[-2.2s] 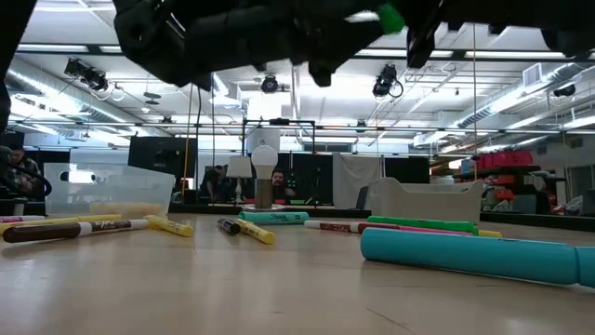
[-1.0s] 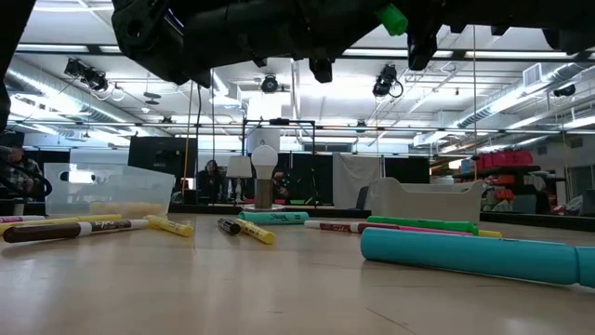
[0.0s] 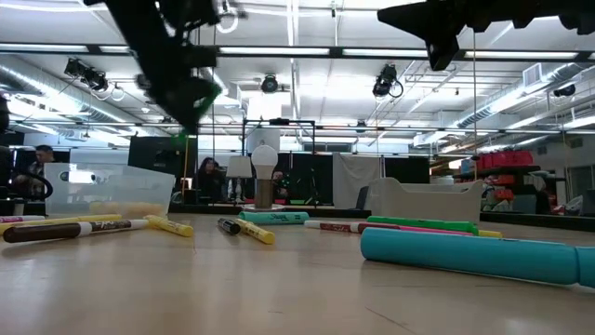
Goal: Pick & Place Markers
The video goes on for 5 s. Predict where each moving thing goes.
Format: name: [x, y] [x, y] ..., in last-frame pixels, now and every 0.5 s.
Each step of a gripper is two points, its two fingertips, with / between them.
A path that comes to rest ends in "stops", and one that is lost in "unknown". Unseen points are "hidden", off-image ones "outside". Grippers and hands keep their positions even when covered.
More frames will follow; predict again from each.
green highlighter: [198, 114] [159, 132] [121, 150] [119, 173] [109, 189] [104, 207] stops
robot's left gripper: [190, 131]/[193, 133] [116, 147]/[122, 149] [106, 160]/[113, 162] [107, 182]/[113, 185] [102, 191]/[108, 195] [102, 189]/[109, 194] [131, 144]/[139, 146] [217, 81]/[222, 74] [253, 74]/[255, 64] [259, 100]/[262, 92] [260, 99]/[262, 89]
robot's right gripper: outside/[379, 16] outside/[380, 20] outside/[381, 25] [389, 2]/[382, 30] [389, 5]/[382, 33] [389, 7]/[382, 34] [387, 11]/[381, 37] [377, 52]/[375, 74] [365, 62]/[366, 83] [380, 127]/[383, 141] [484, 188]/[485, 196]

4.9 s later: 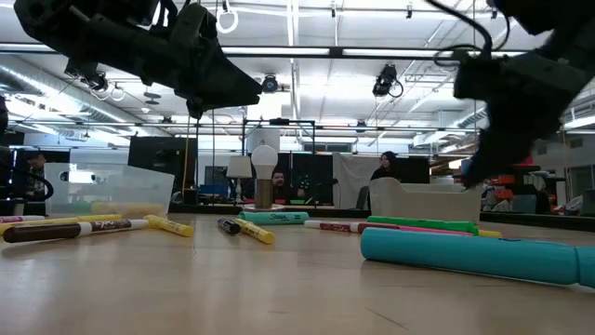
yellow marker: [446, 231] [446, 231] [445, 230] [443, 229] [438, 206] [433, 184] [430, 186] [428, 187] hidden hidden hidden
dark red dry-erase marker: [348, 227] [348, 227] [348, 227] [325, 228] [290, 229] [272, 230] [291, 229] [309, 229] [323, 229] [332, 229] [332, 229]
pink highlighter: [416, 231] [416, 231] [416, 231] [409, 231] [403, 233] stops
robot's right gripper: [468, 177]/[466, 187] [461, 205]/[459, 208] [451, 241]/[451, 234] [443, 245]/[443, 243] [440, 228]/[440, 228] [425, 138]/[425, 138] [441, 133]/[441, 133] [433, 194]/[433, 193] [419, 192]/[417, 186] [389, 133]/[392, 134] [352, 44]/[347, 59]

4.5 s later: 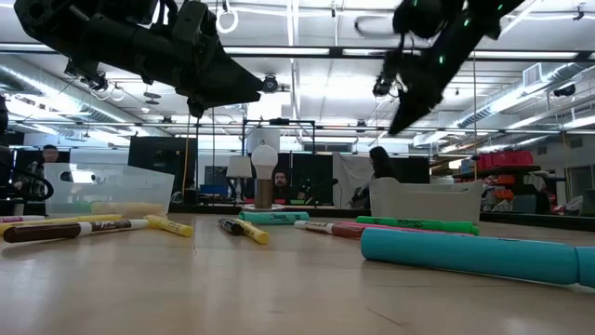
dark red dry-erase marker: [332, 229] [332, 229] [332, 229] [332, 229] [332, 229] [333, 229] [327, 231] [324, 183] [328, 154] [333, 204] [337, 234]
yellow marker: [251, 231] [251, 231] [251, 231] [251, 231] [251, 231] [251, 231] [249, 230] [219, 231] [191, 232] stops
black marker: [231, 226] [231, 226] [231, 226] [231, 226] [231, 226] [231, 226] [224, 226] [194, 226] [167, 226] stops
robot's left gripper: [261, 96]/[263, 87] [261, 94]/[263, 85] [272, 104]/[269, 96] [316, 147]/[308, 143] [331, 195]/[320, 198] [309, 226]/[299, 230] [298, 234]/[295, 234] [287, 206]/[284, 206] [312, 139]/[311, 138] [312, 140]/[312, 139] [277, 147]/[277, 147]
robot's right gripper: [389, 133]/[392, 134] [352, 44]/[347, 59] [370, 10]/[361, 30] [369, 20]/[361, 40] [369, 19]/[361, 39] [370, 26]/[361, 45] [370, 30]/[362, 49] [385, 38]/[373, 61] [377, 104]/[366, 116] [375, 120]/[364, 126] [361, 215]/[350, 213]

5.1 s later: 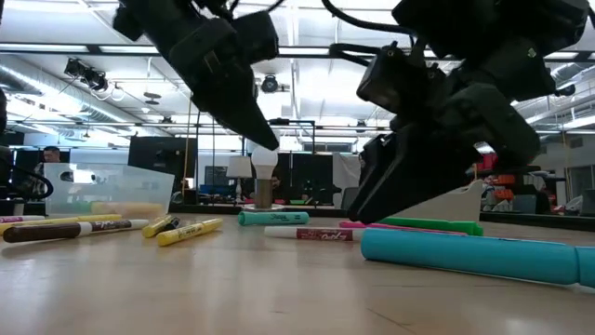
robot's left gripper: [276, 146]/[276, 145] [267, 129]/[266, 129] [244, 143]/[243, 143] [247, 138]/[247, 138] [251, 134]/[251, 134] [255, 131]/[255, 131] [257, 128]/[257, 128] [257, 128]/[257, 128] [266, 125]/[266, 125] [310, 153]/[314, 152] [289, 213]/[303, 218]
robot's right gripper: [360, 217]/[350, 215] [372, 251]/[367, 247] [379, 167]/[378, 167] outside outside outside outside outside outside/[408, 31] [374, 17]/[375, 54] [358, 15]/[360, 52]

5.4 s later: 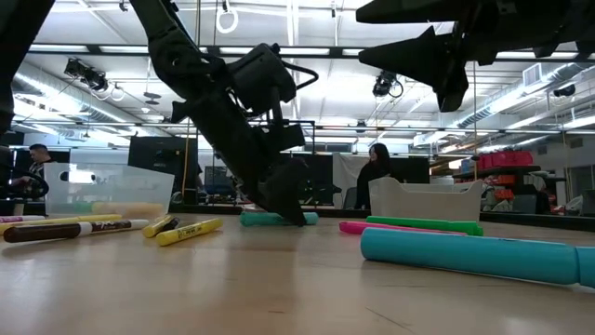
teal highlighter: [279, 219] [279, 219] [278, 219] [251, 190] [200, 138] [118, 142] [108, 168] [108, 191] [108, 201] stops
robot's left gripper: [283, 228]/[295, 234] [272, 239]/[282, 246] [265, 243]/[274, 247] [268, 234]/[271, 235] [203, 141]/[206, 142] [118, 146]/[123, 148] [106, 178]/[112, 180] [102, 185]/[113, 190] [128, 151]/[143, 154] [200, 84]/[208, 73] [223, 39]/[213, 18]
robot's right gripper: [359, 19]/[361, 56] [360, 17]/[361, 55] [360, 17]/[361, 56] [360, 17]/[361, 56] [360, 18]/[361, 56] [356, 25]/[358, 61] [355, 28]/[357, 64] [355, 31]/[358, 65] [355, 35]/[358, 69] outside/[369, 31] outside/[380, 20]

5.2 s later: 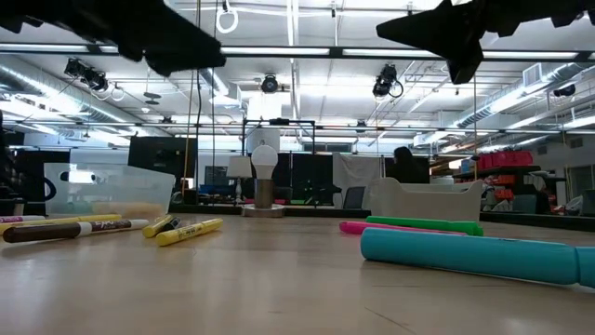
yellow marker: [158, 226] [158, 226] [155, 225] [153, 224] [146, 225] [149, 225] [155, 225] [185, 194] [234, 128] [261, 74] [288, 21]
yellow marker: [191, 232] [191, 232] [192, 232] [194, 233] [196, 233] [196, 233] [229, 232] [244, 233] stops
black marker: [167, 226] [167, 226] [175, 226] [183, 225] [186, 226] [186, 226] [194, 224] [202, 223] stops
yellow marker: [56, 223] [56, 223] [56, 223] [56, 223] [56, 223] [56, 223] [60, 225] [70, 225] stops
robot's left gripper: [225, 61]/[219, 48] [205, 163]/[198, 159] [186, 204]/[196, 194] [157, 222]/[171, 211] [152, 202]/[133, 198] [150, 228]/[131, 233] [139, 235]/[133, 236] [166, 209]/[161, 210] [265, 83]/[262, 81] outside outside
robot's right gripper: outside/[379, 31] outside/[379, 34] outside/[378, 37] [380, 1]/[378, 39] [373, 15]/[373, 49] [372, 18]/[373, 52] [372, 19]/[373, 52] [372, 20]/[373, 53] [374, 85]/[376, 105] [333, 28]/[337, 57] outside/[296, 9]

